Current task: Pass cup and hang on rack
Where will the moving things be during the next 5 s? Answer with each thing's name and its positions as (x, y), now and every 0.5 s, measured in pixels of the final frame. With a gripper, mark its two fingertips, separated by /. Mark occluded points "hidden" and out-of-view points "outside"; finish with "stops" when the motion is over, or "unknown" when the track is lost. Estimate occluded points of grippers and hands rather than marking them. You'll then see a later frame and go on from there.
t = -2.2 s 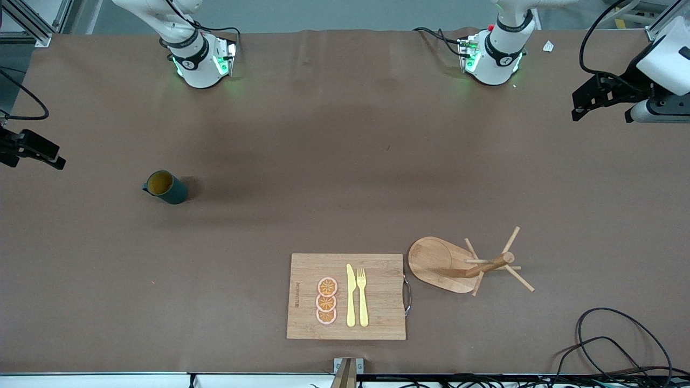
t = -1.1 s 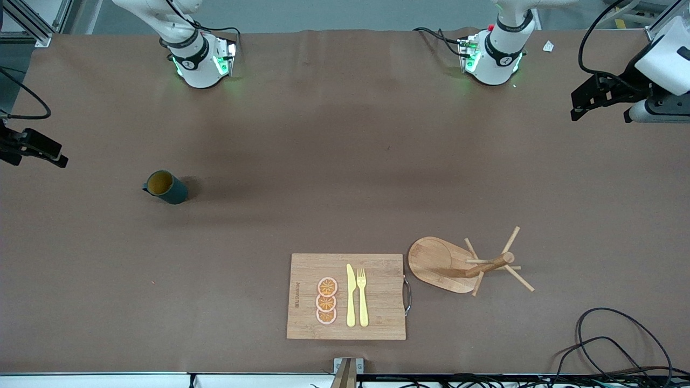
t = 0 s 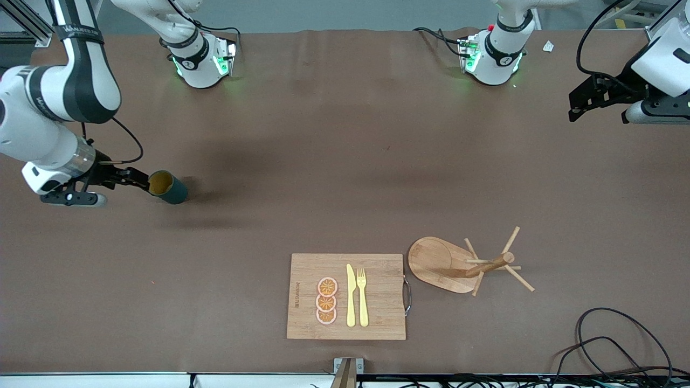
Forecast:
dark teal cup: (166, 186) (166, 186) (166, 186) (166, 187) (166, 187) (165, 187) (165, 188) (172, 186) (194, 182) (245, 168) (310, 158)
robot's right gripper: (113, 186)/(145, 187) (137, 182)/(167, 182) (153, 184)/(182, 183) (159, 182)/(187, 181) (165, 183)/(192, 183) (170, 185)/(186, 185) (165, 186)/(172, 186) (169, 186)/(170, 186) (201, 180)/(203, 180) (253, 169)/(254, 170) (324, 162)/(325, 163)

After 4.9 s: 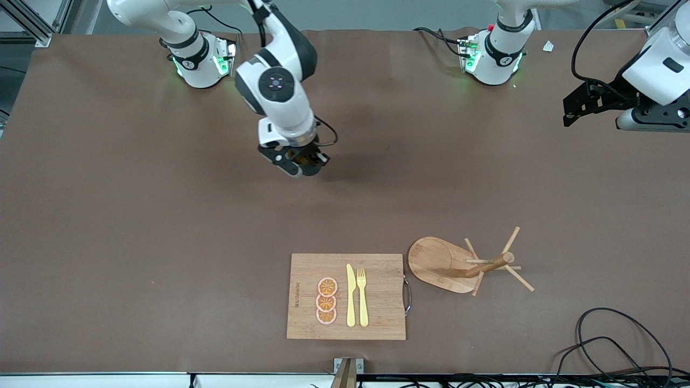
dark teal cup: (303, 160) (344, 154) (365, 148) (371, 145) stops
robot's left gripper: (566, 123)/(614, 125) (566, 123)/(614, 125) (566, 123)/(614, 125) (566, 123)/(614, 125) (566, 123)/(614, 125) (566, 123)/(614, 125) (554, 130)/(601, 133) (513, 146)/(558, 151) (445, 152)/(488, 151) (370, 144)/(405, 133) (346, 138)/(372, 120)
robot's right gripper: (314, 162)/(315, 163) (355, 161)/(356, 162) (370, 155)/(371, 156) (377, 150)/(378, 151) (378, 149)/(378, 150) (377, 141)/(384, 154) (380, 134)/(394, 156) (312, 166)/(337, 187) (209, 180)/(243, 194) (116, 175)/(154, 183) (58, 169)/(100, 173)

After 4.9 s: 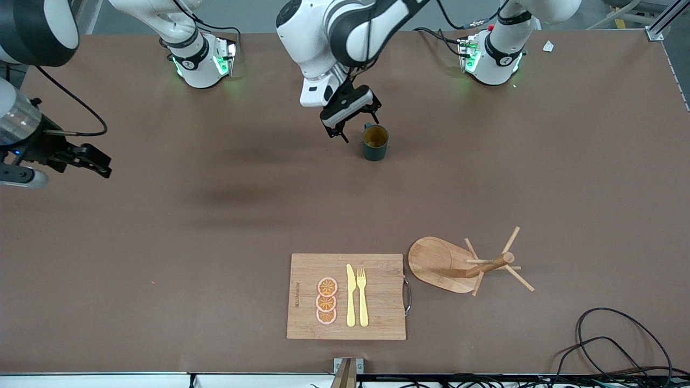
dark teal cup: (374, 142) (374, 142) (374, 142) (374, 142) (374, 142) (374, 142) (374, 143) (370, 147) (364, 156) (361, 165) (373, 179)
robot's left gripper: (348, 140)/(376, 123) (344, 132)/(368, 114) (349, 131)/(371, 114) (353, 138)/(374, 121) (354, 136)/(375, 120) (356, 133)/(377, 117) (360, 134)/(372, 125) (361, 136)/(368, 130) (358, 141)/(363, 137) (347, 158)/(352, 153) (359, 167)/(363, 161)
robot's right gripper: (66, 169)/(107, 174) (30, 169)/(73, 172) (28, 169)/(69, 170) (31, 169)/(73, 170) (30, 169)/(72, 170) (26, 168)/(68, 169) (15, 167)/(59, 169) (19, 172)/(63, 173) stops

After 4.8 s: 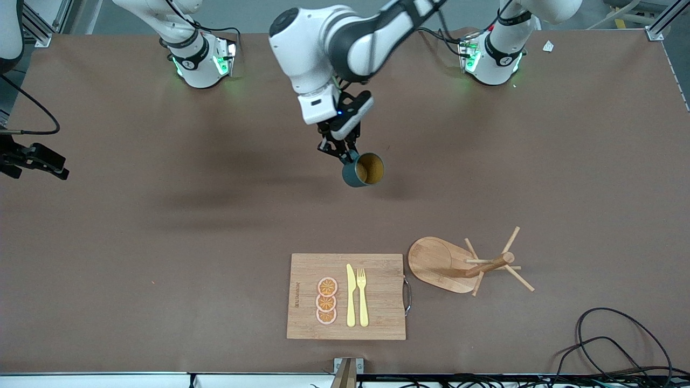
dark teal cup: (363, 169) (384, 190) (411, 213) (431, 232) (442, 246) (451, 256) (462, 264) (466, 266) (468, 266) (466, 258) (467, 260)
robot's left gripper: (350, 161)/(354, 155) (379, 183)/(382, 176) (423, 212)/(423, 203) (448, 234)/(447, 225) (452, 245)/(452, 236) (466, 256)/(465, 247) (476, 264)/(475, 255) (481, 268)/(479, 259) (482, 269)/(481, 260) (487, 279)/(482, 249) (479, 277)/(476, 240)
robot's right gripper: (21, 174)/(64, 176) (13, 175)/(58, 176) (17, 167)/(61, 168) (30, 165)/(73, 166) (49, 160)/(91, 159) (52, 160)/(93, 159) (52, 160)/(92, 159) (52, 160)/(93, 159) (51, 160)/(92, 159) (46, 157)/(88, 156) (31, 145)/(75, 144)

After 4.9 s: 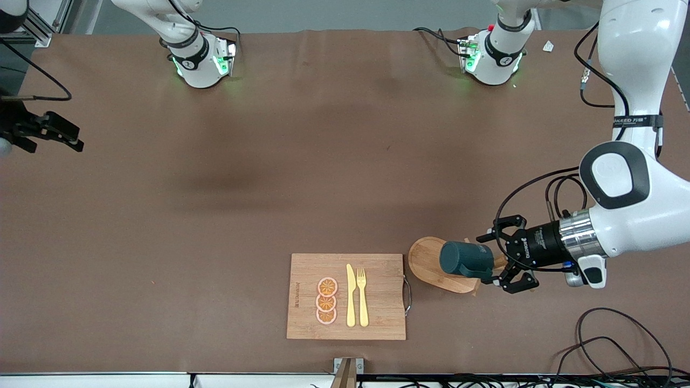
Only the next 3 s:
robot's left gripper: (483, 281)/(478, 242) (453, 251)/(469, 221) (466, 212)/(500, 195) (532, 178)/(578, 172) (568, 136)/(620, 137) (569, 109)/(619, 110) (564, 107)/(613, 109)
robot's right gripper: (36, 149)/(79, 147) (22, 135)/(67, 135) (30, 130)/(74, 133) (32, 129)/(76, 131) (32, 129)/(76, 131) (32, 129)/(77, 131) (25, 127)/(70, 130)

